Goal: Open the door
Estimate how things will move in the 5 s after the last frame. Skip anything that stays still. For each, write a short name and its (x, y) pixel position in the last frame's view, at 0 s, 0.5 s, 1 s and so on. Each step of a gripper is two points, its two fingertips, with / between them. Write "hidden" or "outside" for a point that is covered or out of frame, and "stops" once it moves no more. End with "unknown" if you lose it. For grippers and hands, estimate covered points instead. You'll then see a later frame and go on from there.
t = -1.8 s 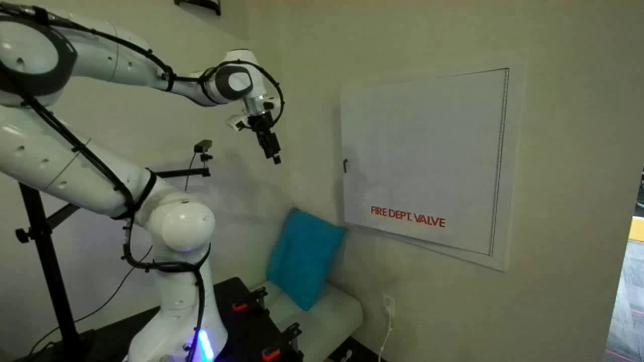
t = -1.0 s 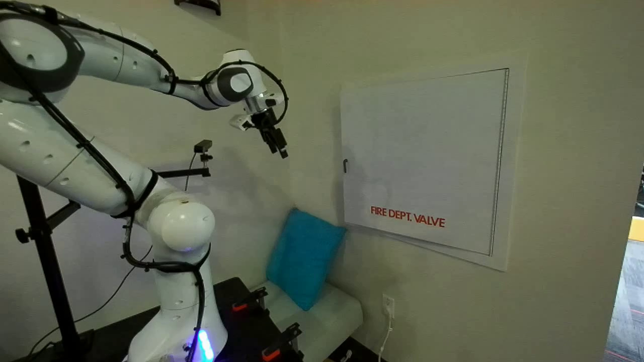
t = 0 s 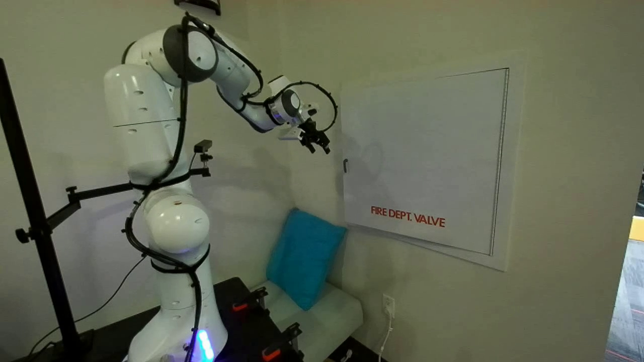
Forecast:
gripper: (329, 152)/(315, 152) (329, 154)/(315, 153) (332, 158)/(317, 157) (338, 160)/(325, 159) (341, 160)/(328, 158) (346, 162)/(333, 159) (350, 162)/(337, 159) (351, 163)/(342, 162) (347, 164)/(345, 163) (346, 164)/(344, 163) (342, 165)/(340, 165)

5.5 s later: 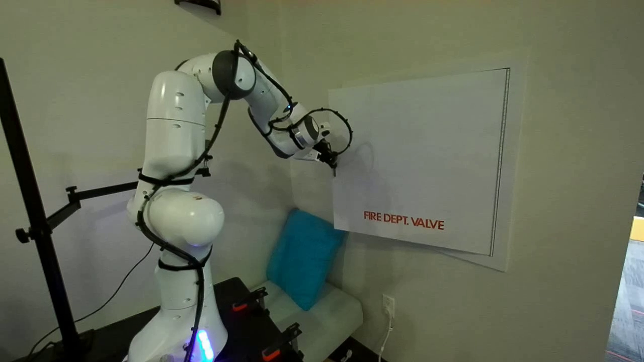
gripper: (336, 167)/(334, 167) (330, 169)/(329, 169) (325, 173)/(323, 173) (321, 177)/(319, 177) (319, 182)/(316, 181) (318, 184)/(315, 183) (326, 167)/(317, 164) (331, 153)/(308, 146) (316, 148)/(292, 140) (293, 144)/(273, 136) (283, 146)/(267, 140)

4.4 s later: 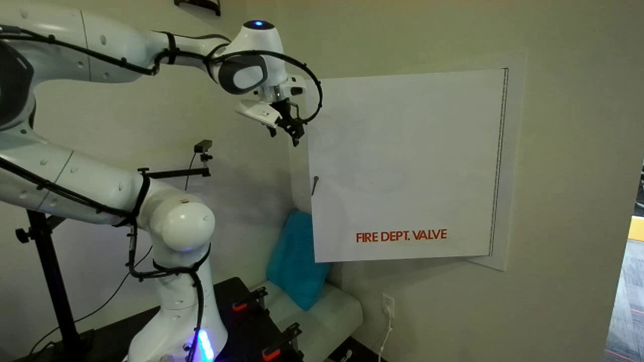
gripper: (297, 145)/(276, 137) (283, 145)/(266, 139) (291, 150)/(277, 147) (302, 148)/(290, 151) (306, 138)/(299, 148) (310, 133)/(305, 148) (318, 136)/(317, 146) (319, 139)/(319, 139) (320, 140)/(320, 140) (320, 144)/(320, 144) (317, 146)/(317, 146)

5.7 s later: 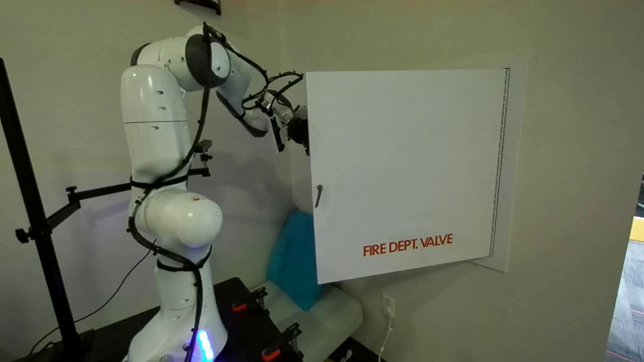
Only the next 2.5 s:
white fire valve cabinet door: (404, 168) (406, 171) (413, 174) (417, 176) stops
gripper: (319, 149)/(319, 149) (336, 168)/(336, 168) (350, 179)/(350, 179) (368, 184)/(368, 184) (374, 185)/(374, 186) (347, 175)/(347, 175)

